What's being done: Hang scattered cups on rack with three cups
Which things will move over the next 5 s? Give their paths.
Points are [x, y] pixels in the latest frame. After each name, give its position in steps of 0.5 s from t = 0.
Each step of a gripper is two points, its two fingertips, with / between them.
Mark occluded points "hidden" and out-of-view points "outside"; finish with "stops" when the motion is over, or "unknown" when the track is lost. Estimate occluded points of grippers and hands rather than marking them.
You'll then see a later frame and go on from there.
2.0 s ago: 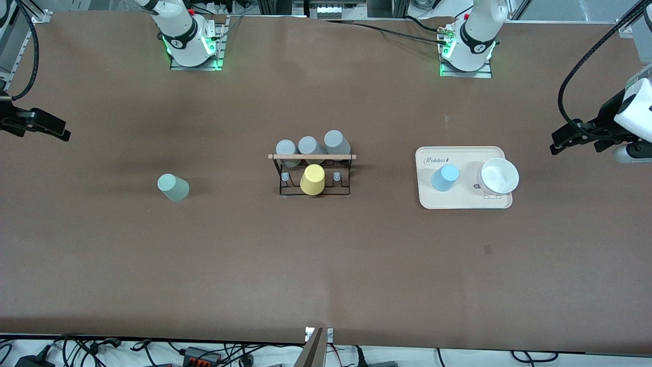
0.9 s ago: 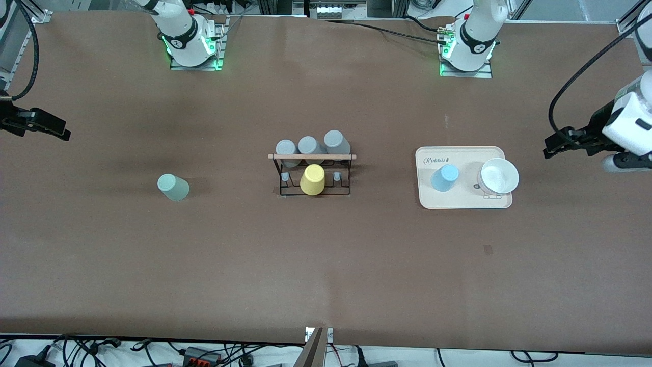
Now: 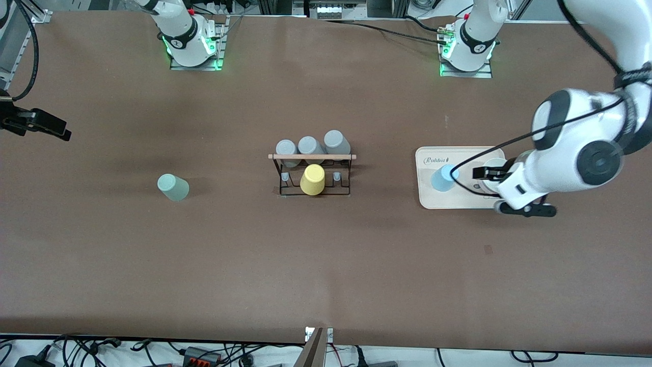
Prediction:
light blue cup: [445, 177] [445, 177] [445, 177] [445, 177] [445, 177] [447, 185] [450, 202] [400, 193] [358, 183] [344, 181] hidden
robot's left gripper: [478, 176]/[511, 178] [447, 184]/[476, 188] [435, 177]/[462, 180] [435, 174]/[462, 177] [436, 174]/[459, 176] [439, 179]/[457, 181] [445, 191]/[467, 194] [392, 181]/[415, 185] [346, 167]/[368, 173] [339, 167]/[360, 172] [330, 162]/[352, 166]
robot's right gripper: [27, 132]/[67, 137] [31, 126]/[72, 131] [32, 125]/[72, 130] [32, 125]/[72, 130] [34, 124]/[74, 129] [49, 125]/[87, 129] [59, 126]/[96, 129] [63, 125]/[99, 128] stops

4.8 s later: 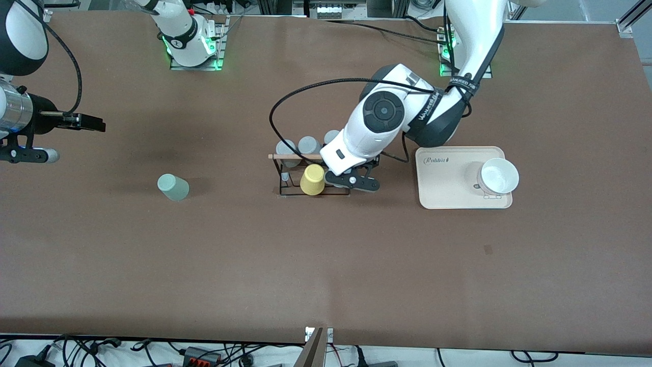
robot's left gripper: [332, 163]/[353, 167] [333, 164]/[355, 168] [332, 165]/[353, 169] [331, 167]/[351, 171] [327, 168]/[347, 172] [324, 168]/[353, 174] [348, 179]/[381, 183] [436, 211]/[471, 206] [508, 209]/[546, 208] [558, 188]/[601, 187] [557, 169]/[598, 167]
robot's right gripper: [66, 125]/[103, 128] [67, 124]/[103, 127] [67, 124]/[103, 126] [68, 124]/[104, 126] [68, 124]/[104, 126] [68, 125]/[104, 127] [78, 144]/[112, 145] [117, 167]/[148, 167] [136, 179]/[166, 177] [141, 185]/[171, 183] [150, 186]/[178, 184]

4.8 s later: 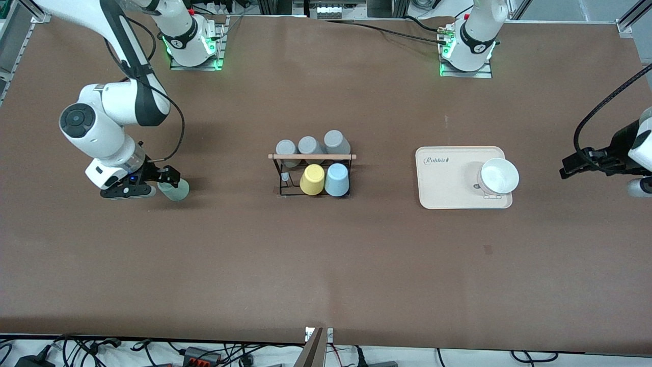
mint green cup: [173, 187] [173, 187] [173, 187] [173, 187] [184, 185] [209, 182] [233, 179] [258, 176] [277, 173] [283, 174] [286, 175]
robot's left gripper: [563, 174]/[604, 172] [550, 161]/[590, 159] [562, 161]/[601, 157] [562, 158]/[602, 155] [561, 157]/[601, 154] [559, 157]/[599, 154] [555, 157]/[595, 155] stops
robot's right gripper: [146, 188]/[175, 185] [151, 186]/[179, 184] [157, 187]/[184, 185] [160, 186]/[184, 185] [160, 188]/[179, 186] [166, 178]/[187, 178] [220, 170]/[240, 174] [249, 169]/[269, 175] [267, 164]/[287, 172] [271, 165]/[291, 171] [276, 167]/[295, 173]

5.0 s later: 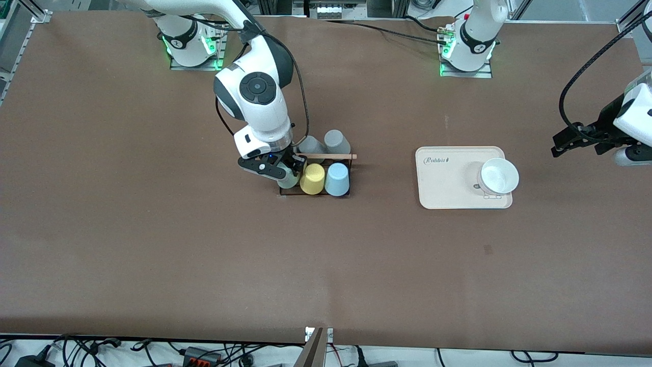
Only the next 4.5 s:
robot's right gripper: [276, 167]/[295, 173] [279, 167]/[298, 173] [279, 168]/[298, 173] [277, 167]/[301, 174] [270, 167]/[297, 176] [231, 166]/[260, 178] [161, 171]/[193, 180] [58, 143]/[94, 152] [38, 131]/[77, 139] [37, 137]/[76, 143]

